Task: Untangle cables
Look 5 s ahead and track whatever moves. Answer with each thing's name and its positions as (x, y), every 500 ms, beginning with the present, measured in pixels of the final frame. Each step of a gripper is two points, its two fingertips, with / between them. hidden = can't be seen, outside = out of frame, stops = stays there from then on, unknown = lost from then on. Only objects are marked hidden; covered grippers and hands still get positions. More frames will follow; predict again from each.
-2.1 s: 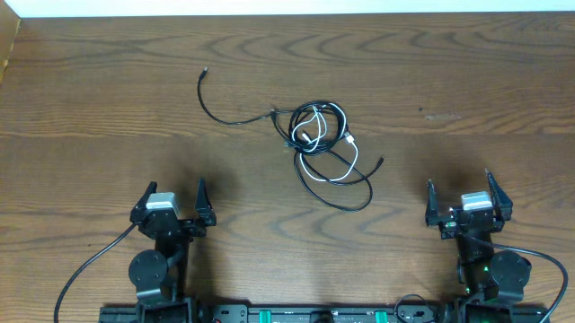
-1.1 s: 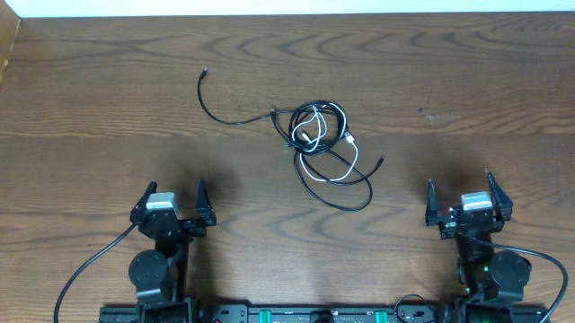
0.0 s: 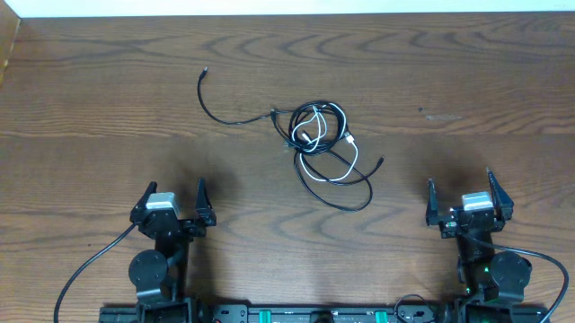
robot's left gripper: (157, 183)/(202, 181) (157, 183)/(202, 180) (157, 183)/(202, 180) (153, 155)/(200, 155) (184, 116)/(230, 123) (227, 121)/(267, 128) (266, 99)/(304, 107) (294, 116)/(325, 117) (302, 117)/(329, 117) (303, 123)/(322, 122) (312, 122)/(314, 122)
robot's right gripper: (431, 183)/(485, 173) (421, 186)/(473, 172) (418, 188)/(469, 172) (420, 176)/(471, 157) (416, 145)/(463, 122) (403, 133)/(442, 108) (403, 131)/(439, 115) (404, 133)/(438, 121) stops

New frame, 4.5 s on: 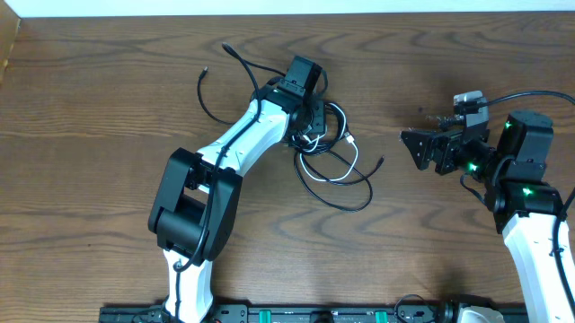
white cable: (323, 144) (325, 142) (325, 117) (313, 87) (299, 68) (306, 63) (312, 128) (323, 144) (349, 125) (419, 81) (480, 80)
long black cable: (300, 141) (300, 141) (289, 139) (276, 142) stops
short black cable: (327, 144) (327, 142) (324, 128) (314, 122) (305, 123) (316, 125) stops
robot's left gripper: (303, 123)/(322, 122) (312, 122)/(314, 122) (305, 61)/(307, 61) (302, 19)/(304, 19) outside outside (318, 68)/(320, 68) (338, 113)/(340, 113) (304, 88)/(332, 102) (295, 76)/(329, 91) (291, 76)/(324, 89)
robot's right gripper: (404, 134)/(437, 124) (404, 133)/(437, 124) (382, 120)/(410, 110) (359, 118)/(383, 111) (360, 118)/(385, 111) (358, 117)/(383, 108) (349, 112)/(369, 90) (334, 107)/(346, 89) (355, 88)/(355, 88) (448, 16)/(448, 16) (542, 37)/(542, 37)

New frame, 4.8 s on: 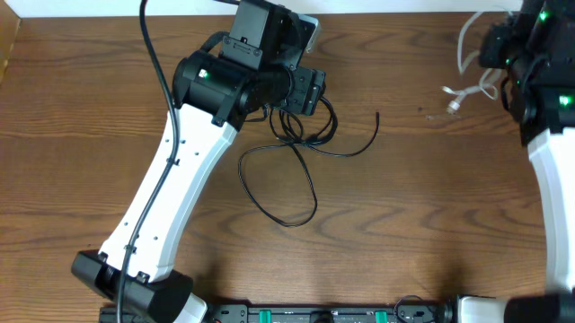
white cable: (475, 68) (487, 98) (500, 128) (509, 152) stops
long black cable: (272, 144) (272, 144) (272, 144) (272, 144) (272, 144) (272, 144) (272, 142) (269, 135) (272, 117) (277, 92) (263, 94)
robot's left gripper: (290, 75)/(323, 88) (294, 77)/(326, 90) (295, 80)/(327, 92) (249, 80)/(283, 81) (249, 121)/(278, 124) (252, 138)/(274, 151) (256, 148)/(271, 158) (263, 144)/(264, 145) (258, 56)/(260, 57) outside outside
robot's right gripper: (507, 22)/(507, 22) (570, 80)/(570, 80) (554, 109)/outside (452, 80)/(494, 85) (416, 81)/(457, 79) (415, 82)/(456, 79) (415, 82)/(456, 79) (415, 81)/(455, 79) (398, 82)/(438, 76) (384, 82)/(422, 74) (360, 77)/(390, 68)

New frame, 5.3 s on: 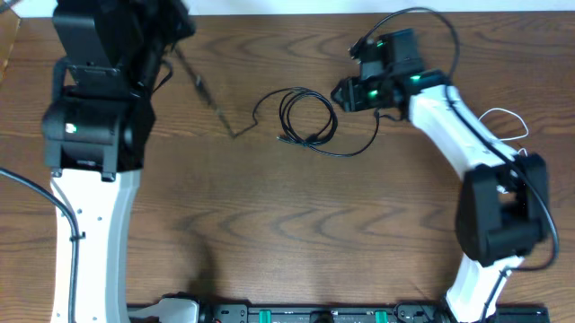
long black cable: (250, 105) (236, 128) (233, 136) (242, 128) (252, 118) (252, 118) (255, 124) stops
short black cable: (319, 126) (319, 126) (319, 126) (338, 122) (360, 119) (350, 117) (340, 121) (337, 124) (338, 124) (342, 117) (349, 107)
robot's left gripper: outside (143, 75)/(144, 74) (161, 99)/(162, 98) (165, 94)/(185, 86) (215, 67)/(245, 58) (183, 90)/(222, 81) (248, 64)/(272, 70) (287, 55)/(308, 65) (297, 54)/(317, 71) (297, 52)/(315, 70) (307, 67)/(318, 79)
robot's right gripper: (334, 96)/(351, 93) (329, 113)/(337, 113) (330, 119)/(336, 119) (337, 116)/(337, 116) (354, 79)/(354, 79) (335, 90)/(335, 90) (339, 84)/(339, 84) (336, 86)/(336, 86) (330, 87)/(330, 87) (332, 84)/(332, 84) (338, 66)/(338, 66)

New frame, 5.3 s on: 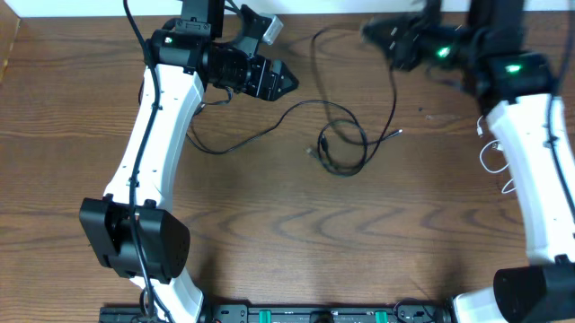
long black cable: (257, 127) (259, 115) (259, 117) (259, 119) (259, 119) (259, 119) (259, 119) (259, 119) (259, 119) (255, 118) (263, 108)
short black cable: (353, 100) (395, 64) (424, 56) (457, 63) (506, 128) (542, 181) (519, 180) (510, 179) stops
robot's left gripper: (271, 74)/(295, 83) (257, 73)/(284, 82) (255, 76)/(282, 85) (255, 76)/(282, 85) (254, 76)/(282, 85) (254, 77)/(282, 85) (216, 55)/(251, 57) (155, 73)/(190, 62) (151, 79)/(187, 67) (152, 81)/(187, 69) (163, 76)/(195, 65)
robot's right gripper: (367, 27)/(367, 27) outside outside outside outside (559, 92)/outside (474, 77)/(520, 82) (377, 71)/(412, 57) (360, 102)/(379, 91) (351, 108)/(351, 108) (385, 94)/(385, 94)

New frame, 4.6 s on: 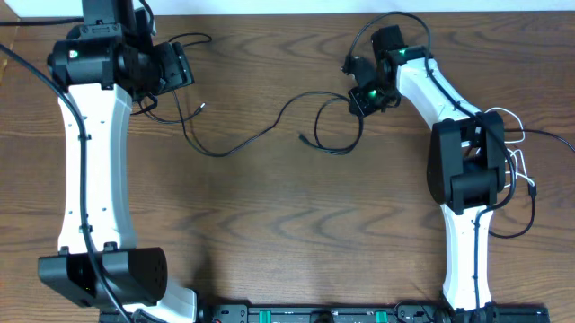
long black cable: (252, 117) (266, 106) (266, 106) (288, 107) (302, 108) (311, 115) (298, 119) (280, 122) (270, 129) (261, 137) (259, 140)
robot's left gripper: (153, 82)/(188, 71) (167, 76)/(198, 65) (203, 86)/(205, 86) (302, 108)/(304, 108) (349, 117)/(356, 114) (268, 94)/(303, 87) (180, 90)/(218, 73) (150, 99)/(187, 79) (136, 102)/(174, 81) (121, 105)/(158, 83) (122, 108)/(159, 85)
robot's right gripper: (354, 110)/(354, 110) (386, 95)/(386, 95) (386, 96)/(386, 96) (372, 92)/(372, 92) (380, 85)/(380, 85) (355, 86)/(359, 86) (307, 91)/(330, 86) (281, 99)/(305, 97) (253, 119)/(275, 116) (232, 137)/(254, 133) (229, 153)/(248, 151)

